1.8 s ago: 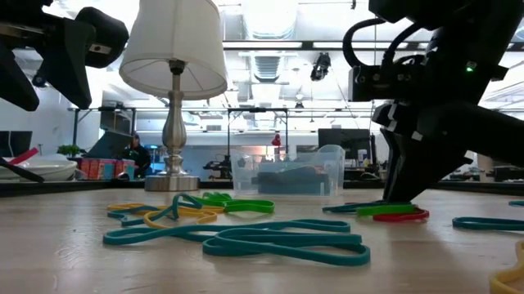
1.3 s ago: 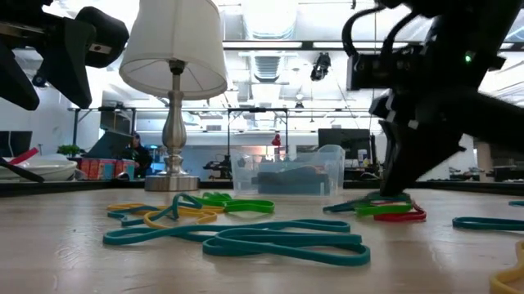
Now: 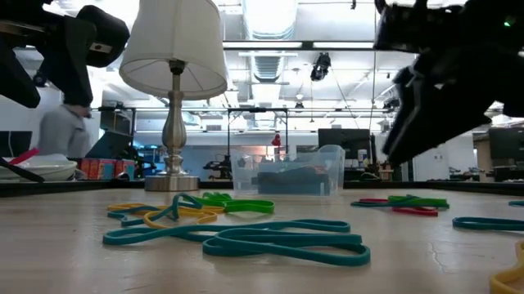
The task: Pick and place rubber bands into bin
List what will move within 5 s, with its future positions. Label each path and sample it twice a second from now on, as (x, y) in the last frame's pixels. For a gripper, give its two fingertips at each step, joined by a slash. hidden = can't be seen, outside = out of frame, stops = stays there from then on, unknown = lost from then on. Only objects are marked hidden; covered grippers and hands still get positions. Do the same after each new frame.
teal rubber band: (399, 203) (399, 203) (399, 203) (389, 200) (354, 164) (301, 86) (278, 83) (281, 122) (283, 140) (283, 161) (284, 172)
green rubber band: (418, 201) (418, 201) (418, 201) (414, 201) (403, 201) (392, 203) (387, 203) stops
robot's left gripper: (84, 102)/(39, 102) (84, 102)/(39, 101) (84, 102)/(39, 102) (82, 109)/(37, 111) (83, 112)/(39, 113) (84, 110)/(39, 111) (84, 108)/(39, 109) (84, 107)/(40, 108) (86, 104)/(41, 104) (135, 114)/(104, 122) (155, 171)/(137, 183)
robot's right gripper: (393, 164)/(387, 156) (381, 192)/(377, 185) (389, 210)/(385, 204) (387, 209)/(386, 209) (343, 152)/(343, 152) (293, 34)/(293, 34) (273, 51)/(273, 51) (279, 97)/(279, 97) (281, 113)/(283, 113) (280, 106)/(279, 107) (314, 74)/(307, 78)

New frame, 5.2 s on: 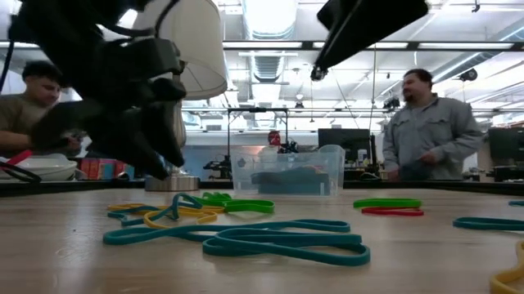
green rubber band: (211, 203) (212, 202) (216, 196) (218, 166) (244, 110) (264, 107) (279, 145) (270, 167) (262, 174) stops
robot's left gripper: (179, 165)/(165, 176) (197, 194)/(184, 204) (193, 203)/(192, 204) (212, 159)/(212, 159) (247, 100)/(247, 100) (266, 99)/(266, 99) (276, 133)/(276, 133) (274, 140)/(276, 145) (241, 116)/(241, 121) (181, 95)/(177, 96) (166, 70)/(161, 70)
robot's right gripper: (328, 64)/(320, 69) (339, 55)/(332, 59) (338, 55)/(331, 58) (341, 59)/(335, 62) (344, 62)/(338, 65) (345, 63)/(339, 66) (345, 64)/(340, 67) (349, 71)/(344, 73) (359, 109)/(355, 110) (356, 164)/(355, 164) (355, 169)/(353, 169)

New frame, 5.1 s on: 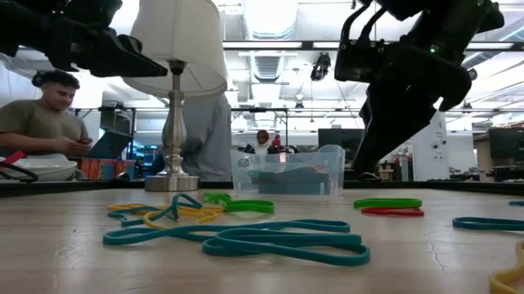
green rubber band: (387, 203) (387, 203) (388, 203) (372, 192) (321, 152) (293, 138) (289, 151) (287, 163) (288, 170) stops
red rubber band: (392, 211) (392, 211) (385, 210) stops
robot's left gripper: (166, 72)/(161, 72) (170, 74)/(165, 74) (170, 74)/(165, 75) (170, 75)/(165, 75) (170, 75)/(165, 75) (170, 75)/(165, 76) (170, 76)/(165, 76) (170, 76)/(165, 76) (149, 117)/(140, 117) (110, 136)/(90, 134) (3, 141)/outside
robot's right gripper: (357, 172)/(356, 172) (363, 194)/(361, 193) (369, 207)/(367, 206) (363, 199)/(363, 199) (300, 132)/(300, 132) (274, 105)/(274, 105) (283, 135)/(283, 135) (280, 151)/(281, 150) (283, 138)/(286, 135) (288, 97)/(286, 97) (299, 83)/(295, 83)

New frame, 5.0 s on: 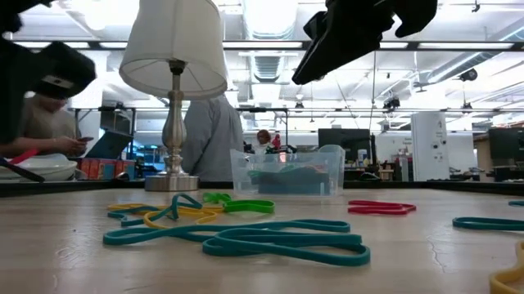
teal rubber band: hidden hidden hidden hidden hidden (117, 131) (209, 128) (272, 119) (276, 137) (278, 163) (280, 168)
robot's left gripper: (3, 141)/outside outside outside outside (19, 175)/(19, 175) (137, 104)/(137, 104) (216, 109)/(216, 109) (272, 104)/(272, 104) (277, 125)/(277, 125) (277, 142)/(278, 147) (250, 92)/(248, 96)
robot's right gripper: (299, 83)/(295, 83) (299, 83)/(296, 84) (298, 82)/(296, 83) (299, 82)/(296, 83) (298, 83)/(296, 83) (298, 83)/(296, 84) (310, 94)/(308, 94) (325, 97)/(323, 98) (327, 94)/(324, 95) (327, 94)/(324, 95) (355, 128)/(353, 128)

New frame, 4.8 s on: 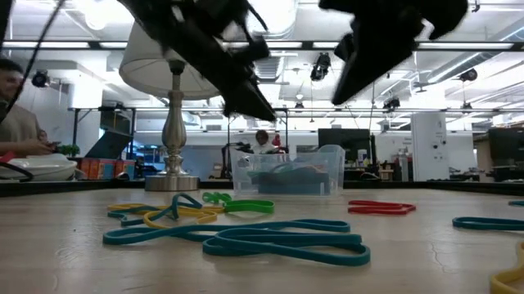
teal rubber band: (518, 203) (518, 203) (518, 203) (518, 203) (518, 203) (518, 203) (517, 203) (517, 203) (516, 203) (484, 184) (406, 136)
robot's left gripper: (273, 114)/(274, 119) (194, 63)/(186, 66) (165, 45)/(156, 46) (168, 46)/(159, 47) stops
robot's right gripper: (338, 104)/(335, 105) (404, 151)/(401, 151) (491, 155)/(488, 155) outside outside outside outside outside outside (512, 207)/(512, 207) (396, 134)/(396, 134)

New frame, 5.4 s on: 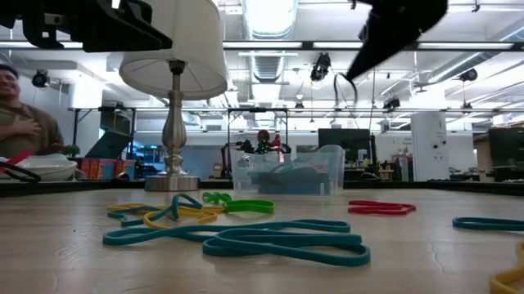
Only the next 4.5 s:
twisted green rubber band: (217, 198) (217, 198) (217, 198) (217, 198) (217, 198) (217, 198) (217, 198) (221, 190) (238, 154) (252, 125)
teal rubber band: (344, 98) (316, 70) (305, 128) (296, 152) (292, 166) stops
robot's left gripper: (170, 43)/(161, 44) (170, 43)/(161, 44) (170, 43)/(160, 44) (169, 46)/(160, 47) (155, 72)/(143, 74) (186, 125)/(175, 133) (214, 185)/(205, 195) (216, 192)/(210, 200) (220, 184)/(220, 184) (255, 117)/(255, 117)
robot's right gripper: (348, 82)/(348, 82) (309, 44)/(309, 44) (292, 97)/(292, 97) (296, 142)/(297, 142) (286, 117)/(289, 115) (295, 66)/(294, 65) (320, 13)/(318, 13) (320, 5)/(318, 5) stops

